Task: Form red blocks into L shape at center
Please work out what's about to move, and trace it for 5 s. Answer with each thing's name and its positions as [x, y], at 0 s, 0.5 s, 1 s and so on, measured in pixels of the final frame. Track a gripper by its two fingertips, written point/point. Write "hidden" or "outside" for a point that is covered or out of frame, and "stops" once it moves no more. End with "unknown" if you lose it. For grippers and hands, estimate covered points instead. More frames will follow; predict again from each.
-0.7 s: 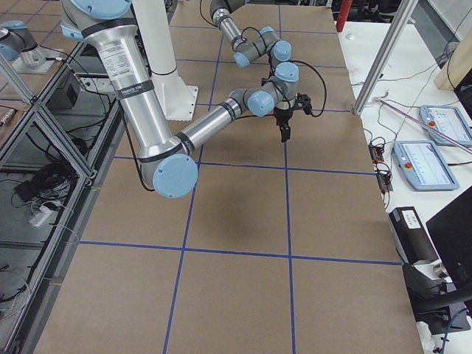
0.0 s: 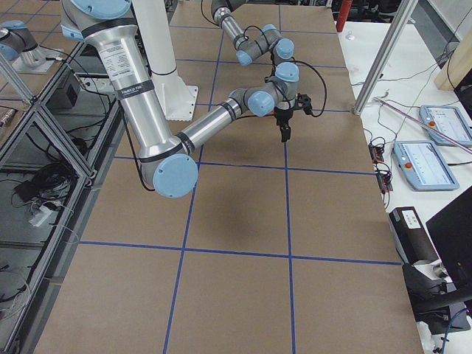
robot's left gripper: [270, 89]/[276, 90] [271, 90]/[271, 90] [272, 91]/[272, 91] [273, 92]/[273, 92] [275, 90]/[275, 90] [277, 77]/[277, 77] [279, 58]/[280, 59] [268, 28]/[274, 35] [270, 7]/[272, 16] outside outside
robot's right gripper: [279, 125]/[284, 141] [279, 125]/[284, 140] [279, 124]/[284, 140] [279, 124]/[284, 139] [279, 123]/[284, 138] [279, 123]/[284, 138] [287, 128]/[291, 144] [297, 142]/[303, 159] [294, 163]/[299, 184] [283, 187]/[287, 211] [271, 203]/[273, 227]

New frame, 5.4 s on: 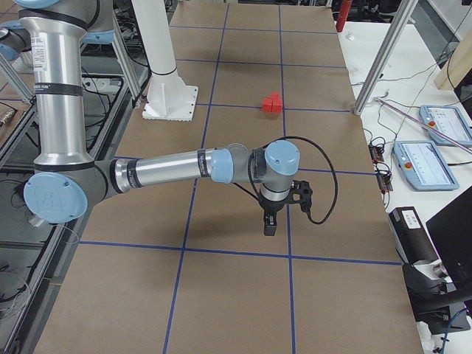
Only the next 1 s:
robot's right gripper: [267, 207]/[267, 232] [257, 216]/[258, 241] [256, 216]/[256, 242]

